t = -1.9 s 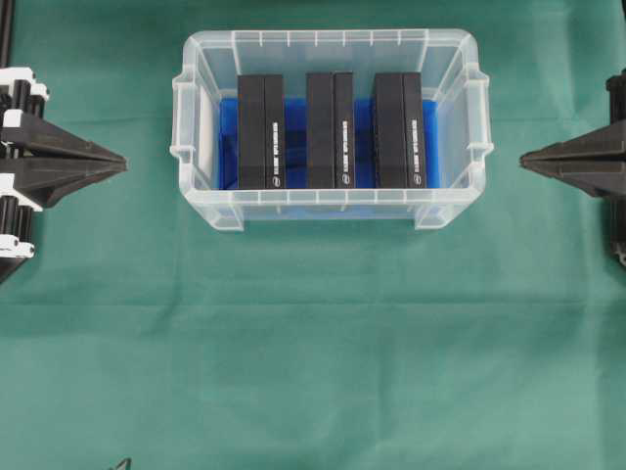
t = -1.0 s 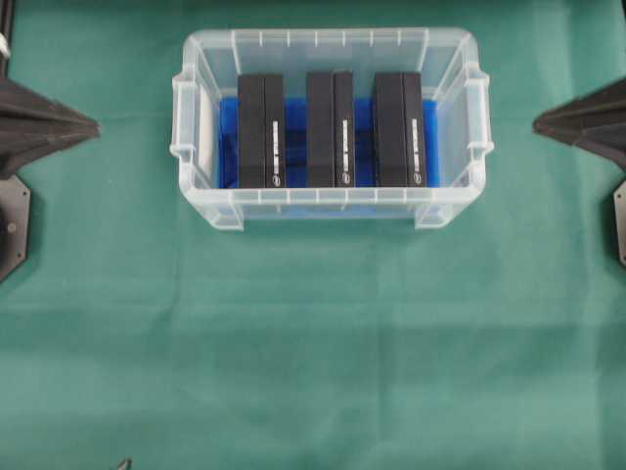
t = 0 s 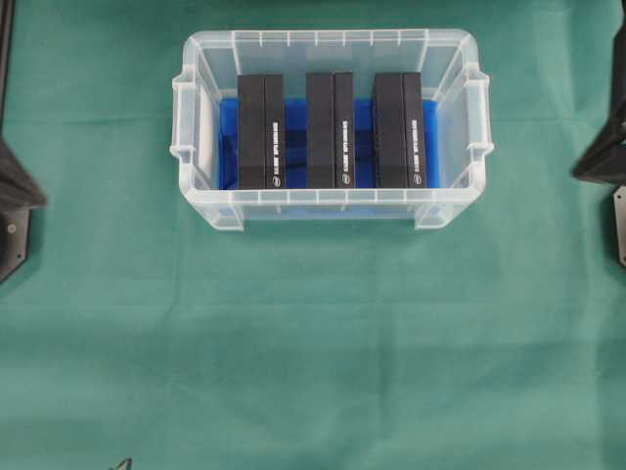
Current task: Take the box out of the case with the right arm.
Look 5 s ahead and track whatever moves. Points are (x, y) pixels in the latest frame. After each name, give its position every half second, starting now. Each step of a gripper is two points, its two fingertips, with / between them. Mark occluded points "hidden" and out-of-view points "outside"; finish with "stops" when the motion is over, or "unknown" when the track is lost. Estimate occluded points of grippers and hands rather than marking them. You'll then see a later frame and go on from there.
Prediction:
robot's left gripper: (43, 209)/(43, 216) (12, 216)/(11, 223) (13, 217)/(12, 223) (13, 217)/(12, 223) (13, 217)/(12, 223) (13, 217)/(12, 223) (13, 217)/(12, 223) (12, 217)/(11, 224) (11, 216)/(10, 223) outside outside
robot's right gripper: (577, 181)/(578, 178) (604, 184)/(605, 181) (612, 183)/(615, 181) (611, 181)/(614, 181) (617, 132)/(620, 132) (612, 96)/(615, 96) (592, 92)/outside (569, 88)/outside (572, 86)/outside (561, 81)/outside (408, 91)/(487, 93)

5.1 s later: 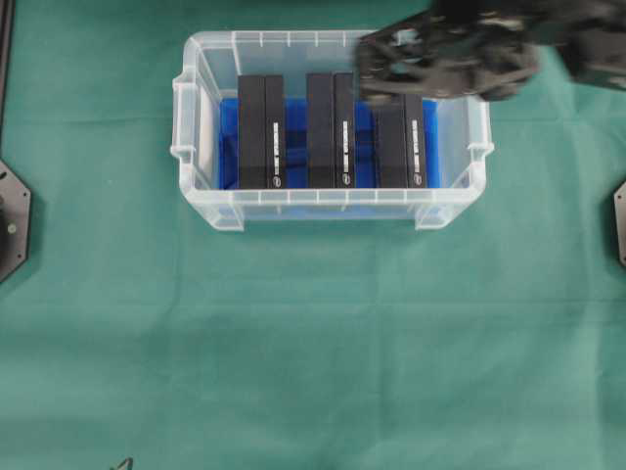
robot's right gripper: (380, 93)/(459, 94) (294, 98)/(371, 98) (286, 99)/(363, 98) (286, 100)/(363, 97) (286, 99)/(363, 97) (286, 101)/(362, 98) (286, 100)/(362, 97) (286, 98)/(362, 95) (291, 105)/(363, 102) (292, 126)/(359, 123) (291, 137)/(356, 137)

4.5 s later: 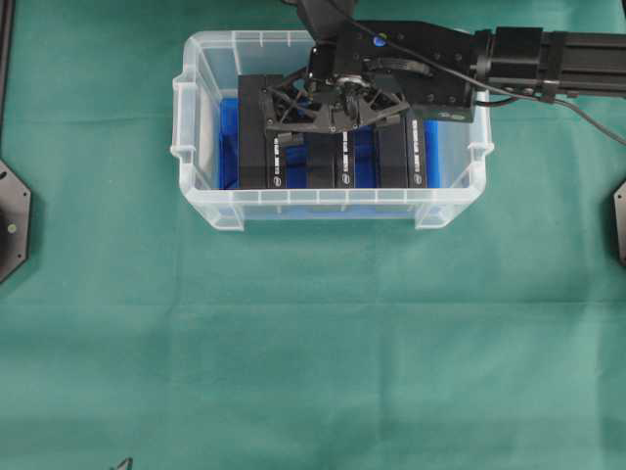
black rectangular box: (330, 135) (330, 135) (330, 135) (330, 130) (334, 106) (337, 82) (340, 68) stops
robot's right gripper: (292, 126)/(359, 123) (291, 137)/(356, 137) (294, 146)/(356, 147) (311, 149)/(357, 152) (313, 138)/(361, 139) (310, 87)/(365, 89) (310, 51)/(371, 55) stops

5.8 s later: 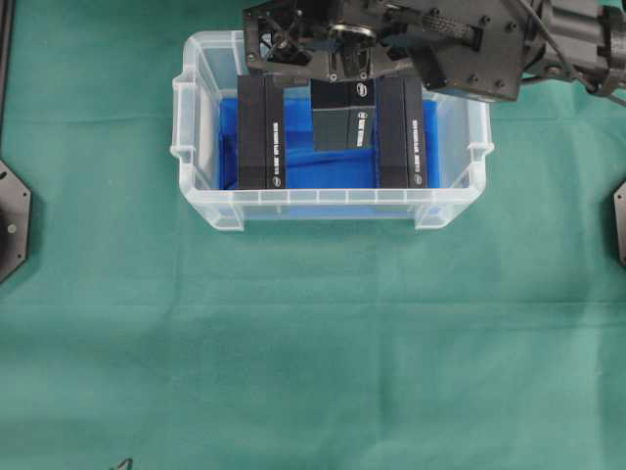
black rectangular box: (342, 68) (339, 99) (335, 130) (347, 202) (363, 284) (369, 299) (355, 310) (351, 316) stops
robot's right gripper: (309, 54)/(370, 58) (310, 55)/(370, 58) (300, 101)/(362, 105) (319, 226)/(383, 229) (334, 304)/(400, 308) (339, 299)/(404, 303) (320, 307)/(378, 310) (326, 317)/(374, 323) (332, 315)/(378, 320) (322, 312)/(387, 319) (324, 292)/(395, 301)

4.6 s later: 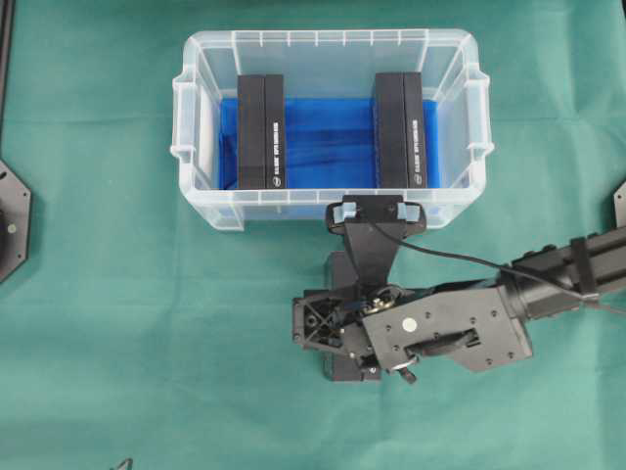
robot's right gripper: (327, 308)/(392, 315) (321, 283)/(395, 292) (320, 271)/(397, 279) (396, 273)/(476, 278) (514, 257)/(595, 258) (539, 234)/(616, 235) (541, 124)/(617, 124) (539, 86)/(613, 87) (539, 87)/(613, 87) (531, 92)/(605, 93) (410, 90)/(482, 89)

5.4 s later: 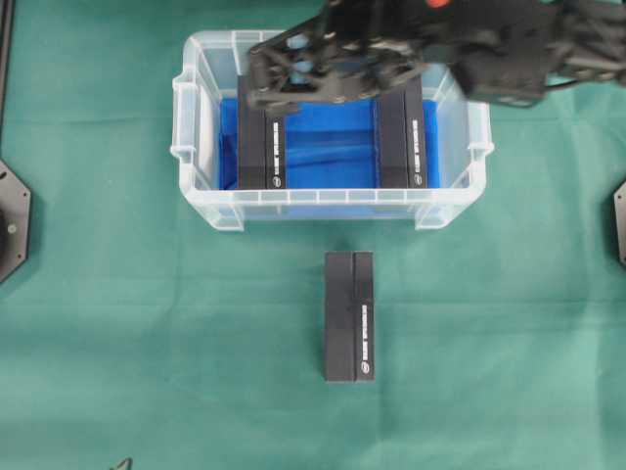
robot's right gripper: (277, 91)/(349, 87) (226, 105)/(296, 100) (222, 105)/(297, 100) (216, 102)/(290, 100) (214, 103)/(288, 101) (213, 103)/(288, 101) (213, 103)/(287, 101) (213, 104)/(287, 101) (215, 113)/(287, 110) (229, 134)/(296, 129) (231, 142)/(295, 141)

